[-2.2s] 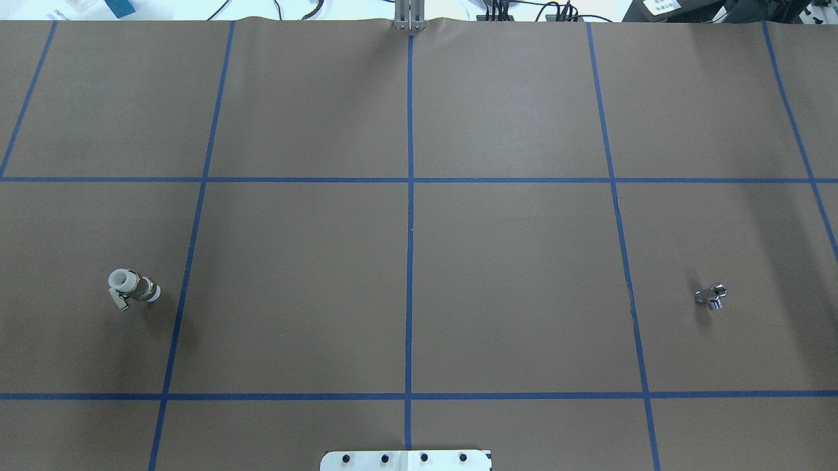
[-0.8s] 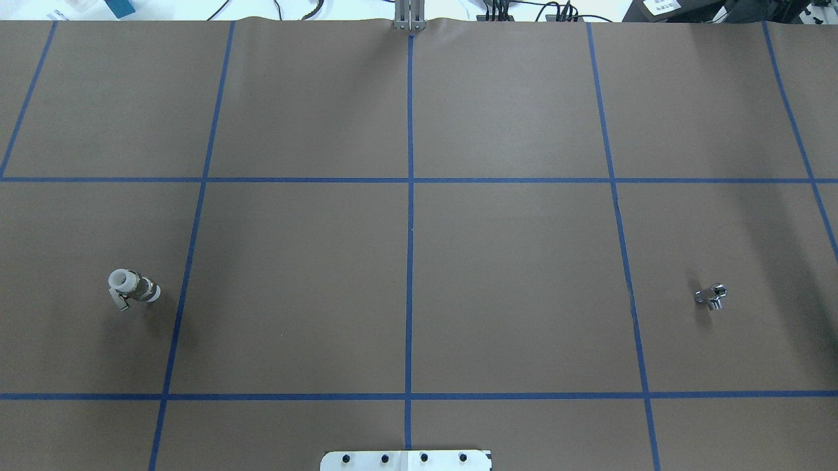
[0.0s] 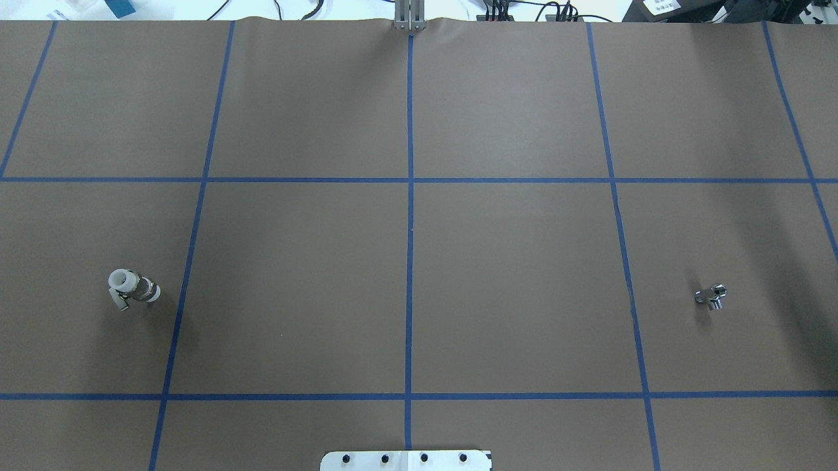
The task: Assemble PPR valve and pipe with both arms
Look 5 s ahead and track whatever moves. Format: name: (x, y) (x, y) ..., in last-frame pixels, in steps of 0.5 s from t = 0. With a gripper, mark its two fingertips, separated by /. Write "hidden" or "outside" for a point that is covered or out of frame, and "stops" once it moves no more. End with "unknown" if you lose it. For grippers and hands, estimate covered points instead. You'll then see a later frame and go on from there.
robot's left gripper: outside outside/(32, 194) (83, 259)/(131, 260) (98, 280)/(148, 282) (105, 291)/(154, 294) (109, 292)/(154, 296) (108, 292)/(153, 297) (112, 292)/(156, 297) (114, 290)/(155, 296) (111, 288)/(151, 293) (111, 287)/(149, 292)

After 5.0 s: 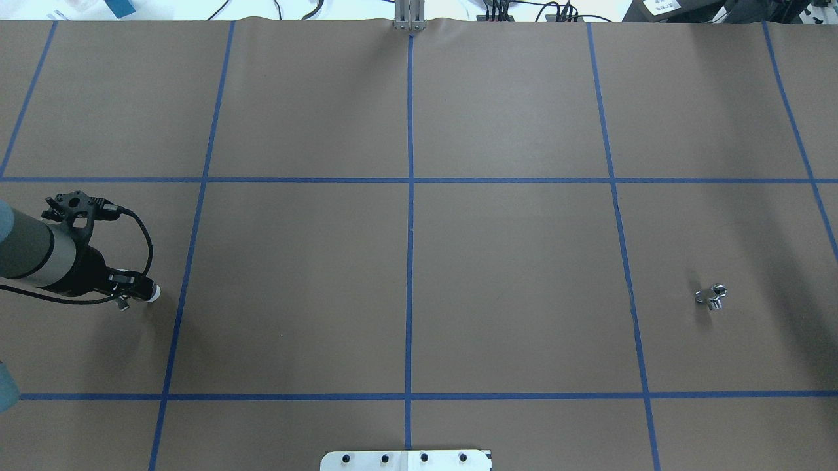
white PPR valve with metal handle: (134, 288) (134, 288) (134, 288) (134, 288) (137, 284) (194, 250) (296, 232) (377, 222) (389, 230) (401, 239) (406, 242)
robot's left gripper: (111, 287)/(149, 292) (114, 286)/(150, 291) (116, 283)/(152, 287) (116, 281)/(149, 285) (123, 277)/(147, 280) (177, 243)/(203, 244) (293, 219)/(318, 215) (377, 222)/(401, 216) (394, 236)/(418, 231) (395, 236)/(420, 231) (384, 229)/(432, 219)

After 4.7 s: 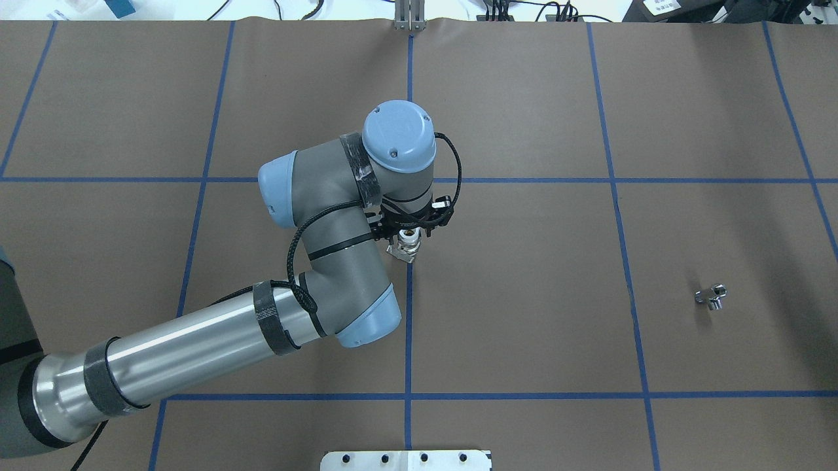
robot's left gripper: (391, 236)/(423, 230) (372, 210)/(423, 198) (236, 198)/(294, 197) (139, 182)/(195, 194) (119, 185)/(173, 200) stops
robot's right gripper: outside outside (792, 177)/outside (761, 220)/(810, 216) (721, 268)/(769, 262) (698, 292)/(744, 283) (690, 290)/(734, 281) (694, 293)/(724, 287) (697, 294)/(723, 289) stops

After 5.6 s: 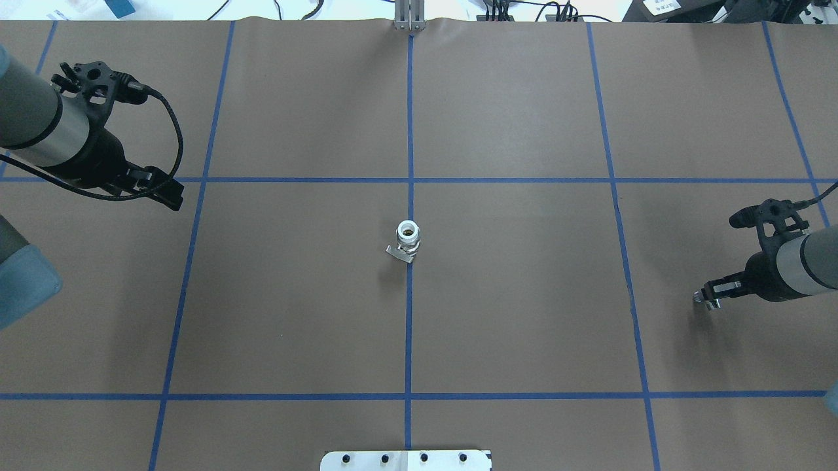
small chrome pipe fitting: (708, 297) (644, 262) (568, 229) (490, 206) (447, 197) (416, 206) (405, 225) stops
robot's left gripper: (122, 190)/(176, 203) (112, 190)/(166, 204) (49, 180)/(104, 198) outside outside outside stops
robot's right gripper: (704, 295)/(717, 293) (654, 269)/(667, 266) (553, 224)/(567, 223) (479, 202)/(496, 203) (435, 189)/(453, 191) (401, 210)/(419, 212) (394, 220)/(410, 222) stops

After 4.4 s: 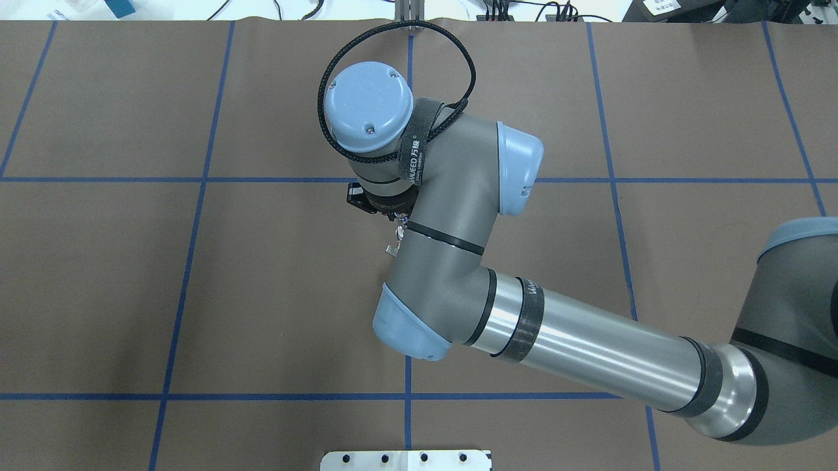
robot's right gripper: (394, 217)/(409, 218) (398, 219)/(414, 220) (397, 220)/(413, 221) (397, 221)/(413, 221) (397, 222)/(413, 222) (398, 222)/(413, 223) (398, 222)/(414, 223) (398, 223)/(416, 224) (393, 223)/(422, 224) (396, 192)/(451, 191) (488, 144)/(538, 144)

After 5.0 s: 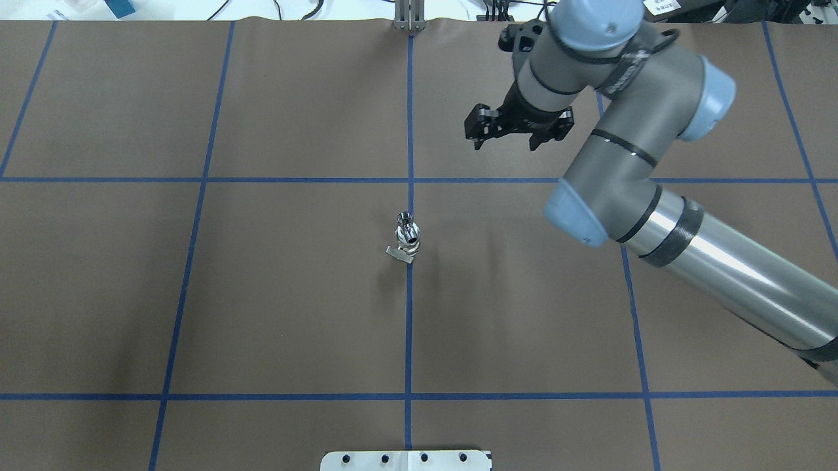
robot's right gripper: (482, 146)/(532, 147) (623, 154)/(668, 144) (767, 168)/(810, 150) outside outside stops

